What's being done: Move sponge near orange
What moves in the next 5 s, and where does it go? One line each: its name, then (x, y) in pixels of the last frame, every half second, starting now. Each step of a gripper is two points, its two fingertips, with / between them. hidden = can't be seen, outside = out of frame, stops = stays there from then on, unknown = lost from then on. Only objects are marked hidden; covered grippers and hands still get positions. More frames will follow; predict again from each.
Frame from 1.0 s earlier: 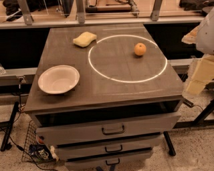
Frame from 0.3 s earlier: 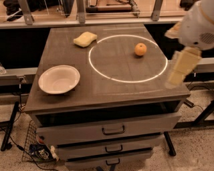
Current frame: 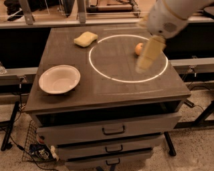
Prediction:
yellow sponge: (85, 39) (85, 39) (85, 39) (85, 39) (85, 39) (85, 39) (85, 38) (87, 36) (90, 31) (97, 26) (107, 24)
robot gripper with yellow fingers: (139, 71)/(138, 25) (115, 57)/(114, 11) (101, 51)/(104, 10) (93, 48)/(99, 12) (84, 44)/(87, 11) (82, 48)/(88, 22) (82, 47)/(87, 31) (85, 43)/(87, 35) (89, 37)/(91, 30) (96, 32)/(97, 25) (105, 30)/(107, 23)

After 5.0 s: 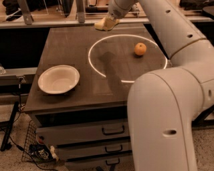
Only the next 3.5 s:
yellow sponge: (107, 24) (116, 32) (119, 39) (121, 44) (121, 47) stops
robot gripper with yellow fingers: (105, 30)/(107, 23) (113, 37)/(115, 31) (117, 44)/(119, 37) (118, 49)/(121, 42) (117, 55)/(122, 38) (116, 57)/(124, 29) (118, 51)/(126, 22) (130, 36)/(139, 5)

